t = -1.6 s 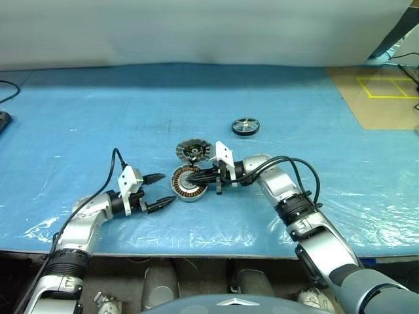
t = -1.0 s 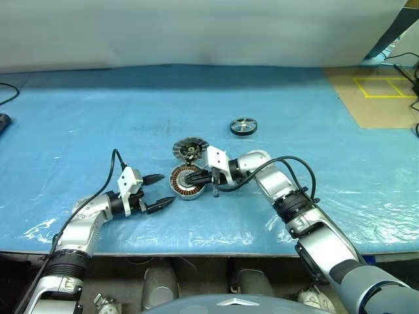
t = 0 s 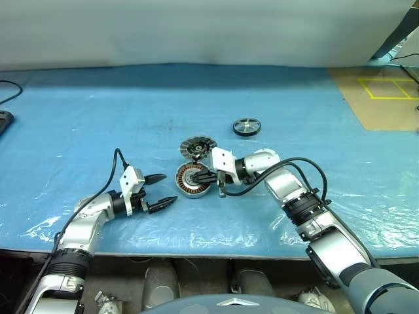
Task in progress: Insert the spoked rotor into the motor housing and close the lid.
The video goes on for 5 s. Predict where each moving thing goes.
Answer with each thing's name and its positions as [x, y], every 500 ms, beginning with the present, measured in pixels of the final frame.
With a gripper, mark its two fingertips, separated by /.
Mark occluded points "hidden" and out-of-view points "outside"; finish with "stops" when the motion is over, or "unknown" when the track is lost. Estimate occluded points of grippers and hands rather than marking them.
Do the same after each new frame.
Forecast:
left gripper: [167, 175]/[178, 197] [167, 175]/[178, 197] [167, 175]/[178, 196] [167, 175]/[178, 196] [167, 175]/[178, 196] [167, 175]/[178, 196] [168, 174]/[179, 195] [174, 171]/[184, 193] [181, 172]/[191, 194] stops
right gripper: [191, 177]/[192, 179] [191, 176]/[191, 178] [190, 175]/[191, 177] [189, 173]/[190, 176] [189, 175]/[190, 177] [195, 172]/[196, 175] [198, 171]/[198, 173] [198, 170]/[198, 173] [196, 169]/[197, 171] [196, 171]/[196, 173] [200, 169]/[200, 171]

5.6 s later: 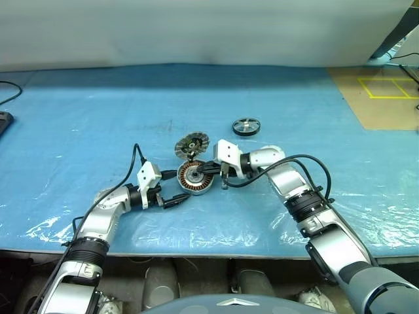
left gripper: [180, 172]/[191, 194] [181, 172]/[191, 194] [177, 173]/[187, 195] [175, 174]/[185, 196] [174, 174]/[185, 196] [174, 174]/[185, 196] [174, 174]/[184, 196] [174, 174]/[184, 196] [173, 174]/[183, 196] stops
right gripper: [196, 169]/[197, 171] [189, 175]/[190, 177] [189, 172]/[189, 174] [190, 171]/[191, 174] [192, 170]/[192, 172] [193, 168]/[194, 171] [194, 167]/[195, 169] [195, 161]/[196, 163] [221, 141]/[221, 146] [254, 116]/[249, 130] [252, 112]/[246, 123]

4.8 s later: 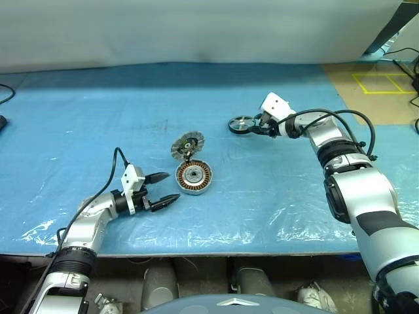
spoked rotor: [242, 125] [243, 124] [241, 123] [240, 125] [235, 131] [225, 143] [215, 156] [202, 161] [198, 167] [196, 170] [195, 172]
right gripper: [253, 117]/[247, 129] [251, 104]/[243, 113] [248, 110]/[241, 119] [246, 122]/[242, 129] [242, 130]/[238, 136] [232, 144]/[231, 149] [223, 157]/[223, 161] [211, 162]/[211, 166] [206, 167]/[206, 170] [205, 168]/[206, 173] [205, 166]/[206, 174]

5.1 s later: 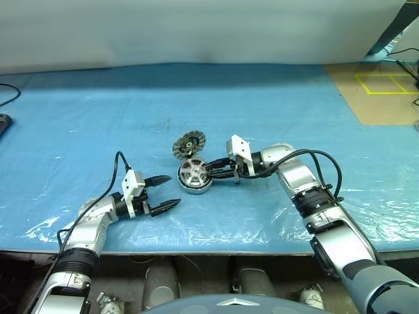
round silver housing lid: [189, 145] [189, 145] [189, 145] [189, 147] [191, 156] [191, 171] [192, 174] stops
left gripper: [172, 177]/[181, 200] [172, 177]/[181, 200] [171, 177]/[181, 199] [170, 175]/[181, 197] [169, 176]/[180, 197] [171, 176]/[182, 196] [166, 179]/[176, 199] stops
right gripper: [205, 166]/[206, 175] [210, 160]/[211, 165] [215, 145]/[215, 148] [197, 120]/[196, 123] [189, 143]/[187, 145] [189, 160]/[188, 162] [187, 154]/[185, 176] [187, 154]/[184, 182] [187, 158]/[185, 185] [189, 160]/[187, 183] [189, 160]/[188, 183]

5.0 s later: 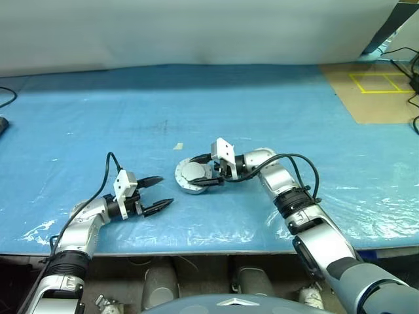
left gripper: [164, 178]/[174, 199] [164, 179]/[174, 200] [164, 179]/[175, 200] [164, 178]/[175, 196] [173, 170]/[175, 174] [179, 167]/[181, 170] [179, 170]/[181, 172] stops
right gripper: [189, 160]/[188, 183] [189, 161]/[188, 183] [188, 161]/[187, 183] [188, 161]/[187, 183] [187, 160]/[186, 182] [188, 160]/[187, 182] [193, 156]/[189, 182] [205, 148]/[200, 173] [222, 155]/[214, 167] [219, 169]/[215, 169] [211, 176]/[208, 170]

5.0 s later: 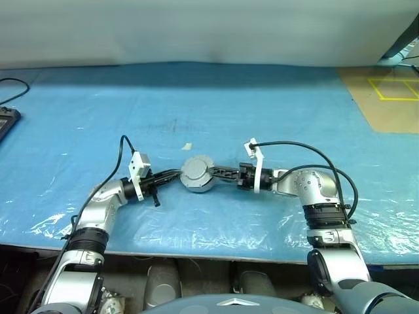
round silver motor housing: [198, 175] [195, 175] [203, 163] [202, 136] [193, 128] [180, 137] [168, 137] [152, 128] [133, 121] [124, 126] [130, 126]
round silver housing lid: [198, 171] [195, 173] [203, 160] [202, 132] [193, 125] [180, 134] [168, 136] [152, 125] [133, 118] [124, 123] [129, 122]
left gripper: [181, 171]/[183, 173] [177, 167]/[179, 170] [174, 166]/[175, 167] [166, 134]/[168, 141] [168, 123]/[171, 135] [175, 125]/[174, 140] [169, 123]/[168, 137] [150, 113]/[151, 126] [125, 106]/[128, 120] [110, 108]/[113, 122] [123, 95]/[103, 99]
right gripper: [211, 176]/[208, 170] [211, 177]/[207, 172] [217, 164]/[215, 158] [216, 141]/[215, 132] [209, 134]/[207, 125] [198, 141]/[196, 134] [198, 138]/[196, 132] [211, 123]/[210, 118] [221, 118]/[220, 114] [227, 121]/[225, 117] [241, 118]/[239, 113]

